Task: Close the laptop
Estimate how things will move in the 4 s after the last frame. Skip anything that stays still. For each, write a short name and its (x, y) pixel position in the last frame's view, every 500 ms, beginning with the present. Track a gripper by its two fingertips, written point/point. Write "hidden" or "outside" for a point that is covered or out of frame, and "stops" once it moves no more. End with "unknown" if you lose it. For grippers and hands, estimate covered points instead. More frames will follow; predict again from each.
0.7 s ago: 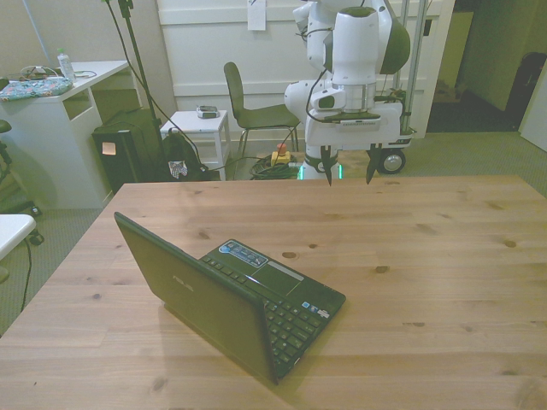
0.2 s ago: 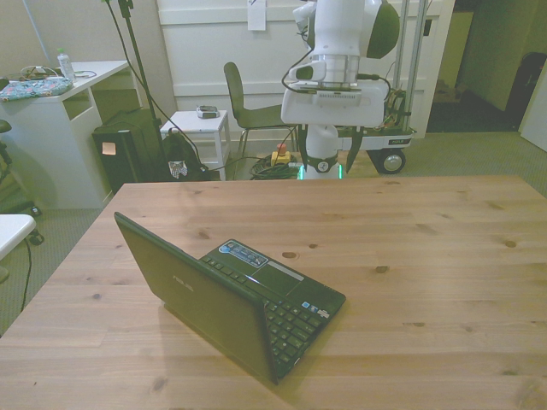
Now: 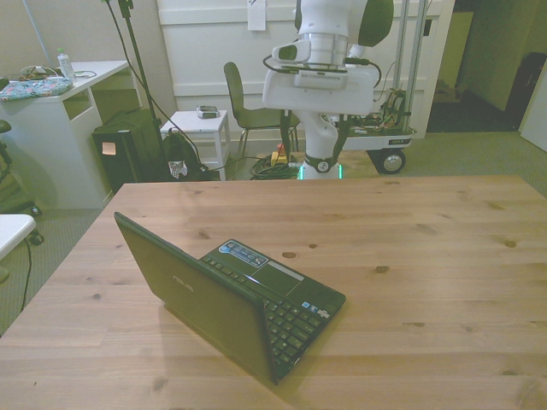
black ASUS laptop: (234, 297) (234, 297) (234, 297) (234, 297) (234, 297) (234, 297) (237, 293) (245, 288) (252, 299)
gripper: (289, 159)/(330, 162) (226, 142)/(275, 152) (125, 132)/(178, 153) (60, 177)/(105, 203) (68, 219)/(114, 244) (110, 241)/(137, 253) (163, 266)/(171, 269) (288, 302)/(288, 302) (309, 288)/(309, 288)

